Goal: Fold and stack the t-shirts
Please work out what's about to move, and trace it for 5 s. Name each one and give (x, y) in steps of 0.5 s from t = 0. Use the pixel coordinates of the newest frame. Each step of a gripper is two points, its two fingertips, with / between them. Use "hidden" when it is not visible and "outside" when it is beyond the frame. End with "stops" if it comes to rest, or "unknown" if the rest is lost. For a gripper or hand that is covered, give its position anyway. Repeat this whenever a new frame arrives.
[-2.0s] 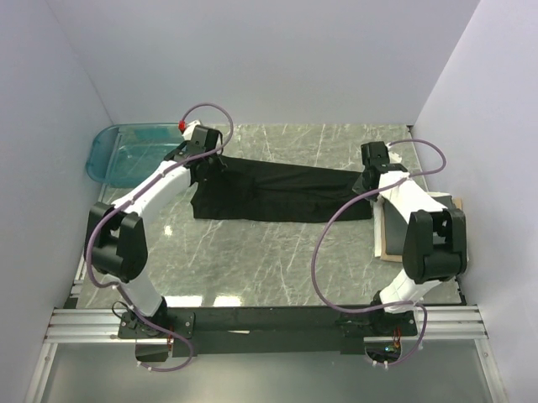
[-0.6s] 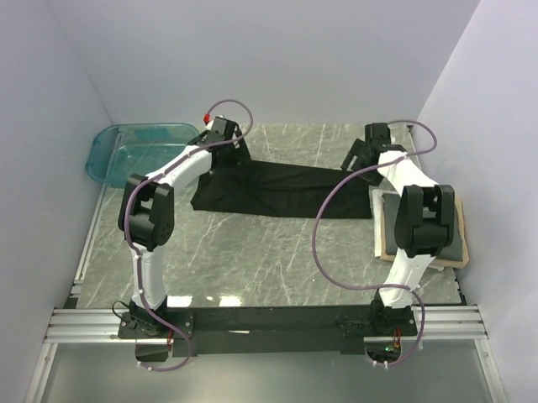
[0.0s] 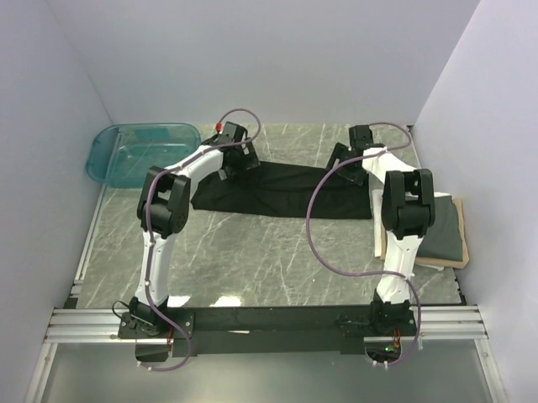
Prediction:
black t-shirt: (279, 189) (286, 198) (276, 215) (281, 213) (282, 215) stops
robot's left gripper: (234, 177)/(257, 169) (250, 164)/(271, 155) (274, 165)/(293, 155) (286, 162)/(304, 151) (293, 168)/(313, 160) (260, 206)/(284, 203) (237, 272)/(262, 268) (254, 268)/(280, 266) (257, 268)/(283, 268) stops
robot's right gripper: (327, 175)/(346, 184) (314, 219)/(335, 226) (275, 278)/(297, 280) (288, 274)/(311, 277) (295, 274)/(318, 277) (294, 281)/(317, 280) (299, 281)/(323, 279) (276, 185)/(300, 184) (287, 159)/(308, 158) (303, 154)/(323, 155) (299, 163)/(311, 164)

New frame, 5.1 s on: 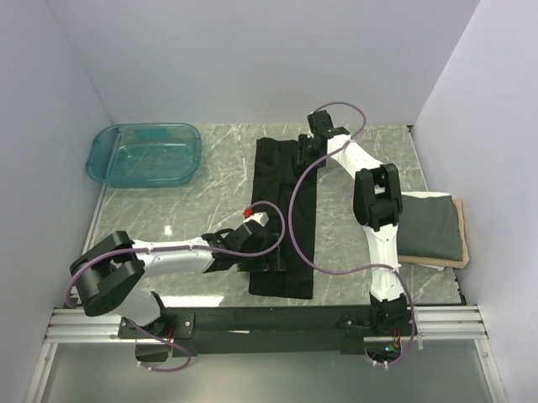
robot's left gripper: (260, 268)/(285, 267) (260, 268)/(285, 267) (260, 268)/(285, 267) (260, 268)/(285, 267) (254, 260)/(281, 259) (260, 166)/(284, 159) (270, 166)/(291, 160) (267, 163)/(287, 157) (266, 163)/(286, 157) (262, 162)/(282, 156) (261, 162)/(281, 156)
robot's right gripper: (299, 166)/(311, 167) (301, 164)/(301, 164) (307, 169)/(307, 169) (314, 173)/(314, 173) (308, 157)/(316, 158) (308, 161)/(315, 161) (306, 167)/(313, 166) (302, 173)/(305, 172) (308, 164)/(308, 164) (302, 160)/(302, 160) (284, 166)/(284, 166)

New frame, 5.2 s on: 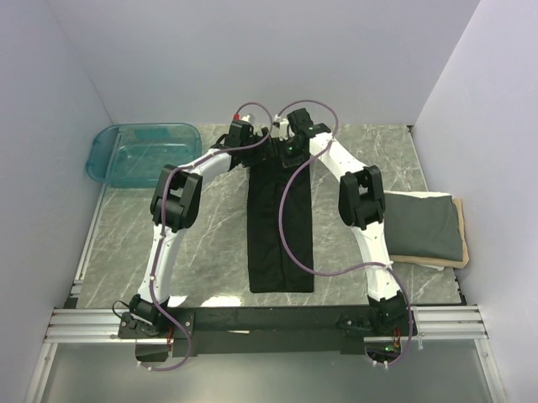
black t-shirt: (280, 216) (279, 219) (278, 222) (276, 228) stops
robot's left gripper: (259, 162)/(279, 155) (259, 163)/(278, 155) (258, 165)/(277, 158) (254, 186)/(274, 179) (252, 187)/(273, 180) (250, 178)/(270, 171) stops
robot's right gripper: (280, 170)/(280, 170) (286, 178)/(286, 178) (285, 188)/(285, 188) (278, 224)/(278, 224) (294, 169)/(299, 170) (292, 179)/(298, 179) (285, 171)/(291, 170) (284, 178)/(288, 177) (281, 182)/(283, 182) (289, 178)/(289, 178) (293, 160)/(293, 160)

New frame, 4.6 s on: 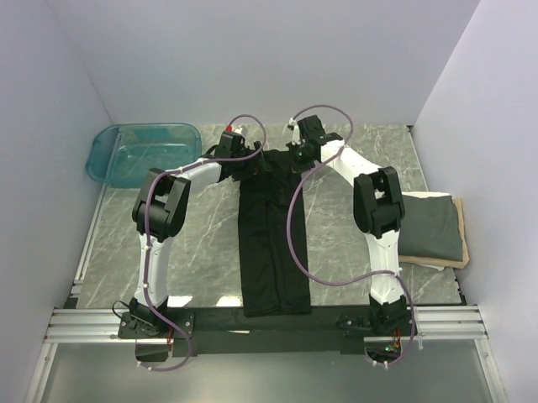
robot's right gripper: (290, 174)/(290, 174) (293, 157)/(293, 157) (295, 167)/(302, 166) (287, 184)/(293, 183) (285, 185)/(285, 185) (290, 190)/(290, 190) (299, 184)/(299, 184) (284, 175)/(289, 177) (271, 170)/(275, 171) (288, 165)/(292, 166) (298, 152)/(306, 153)

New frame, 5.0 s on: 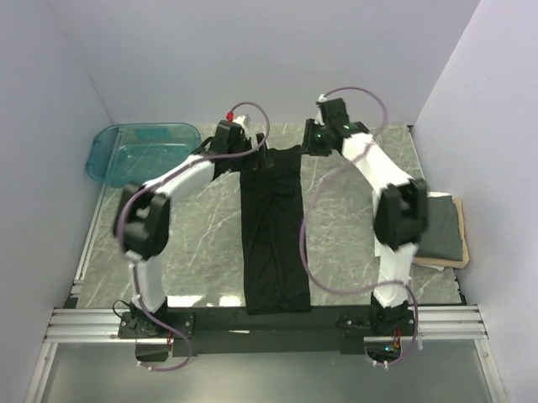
black t-shirt: (274, 231) (274, 231) (274, 231) (274, 231) (274, 233) (273, 237) (273, 240) (272, 216) (272, 209) stops
robot's left gripper: (250, 167)/(273, 164) (246, 263)/(273, 265) (236, 310)/(263, 310) (248, 308)/(263, 307) (256, 307)/(256, 307) (255, 313)/(255, 313) (254, 313)/(254, 313) (258, 245)/(258, 245) (252, 216)/(252, 216) (250, 207)/(250, 207) (237, 206)/(263, 199)
robot's right gripper: (300, 153)/(308, 154) (296, 250)/(308, 250) (296, 301)/(307, 300) (298, 307)/(308, 307) (303, 308)/(314, 308) (305, 315)/(305, 315) (305, 313)/(305, 313) (295, 251)/(295, 251) (294, 219)/(294, 219) (296, 208)/(296, 208) (283, 198)/(305, 201)

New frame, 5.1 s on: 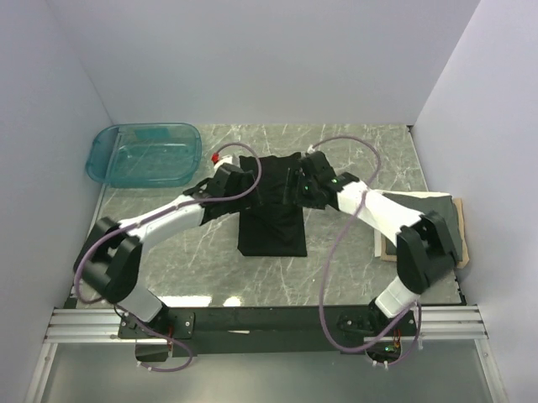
black t-shirt: (272, 206) (272, 206) (272, 206) (272, 206) (272, 206) (272, 206) (272, 208) (274, 226) (274, 229) (274, 217) (274, 208)
robot's left gripper: (235, 206)/(261, 200) (222, 244)/(247, 235) (223, 247)/(247, 237) (234, 251)/(247, 246) (245, 249)/(245, 249) (247, 251)/(247, 251) (250, 253)/(250, 253) (253, 272)/(253, 272) (256, 267)/(256, 267) (248, 222)/(248, 222) (242, 200)/(242, 200)
robot's right gripper: (284, 201)/(306, 205) (259, 222)/(276, 224) (242, 212)/(259, 214) (261, 201)/(280, 202) (295, 235)/(316, 239) (300, 253)/(316, 256) (306, 255)/(306, 255) (314, 269)/(314, 269) (317, 251)/(317, 251) (312, 206)/(312, 206) (305, 183)/(305, 183)

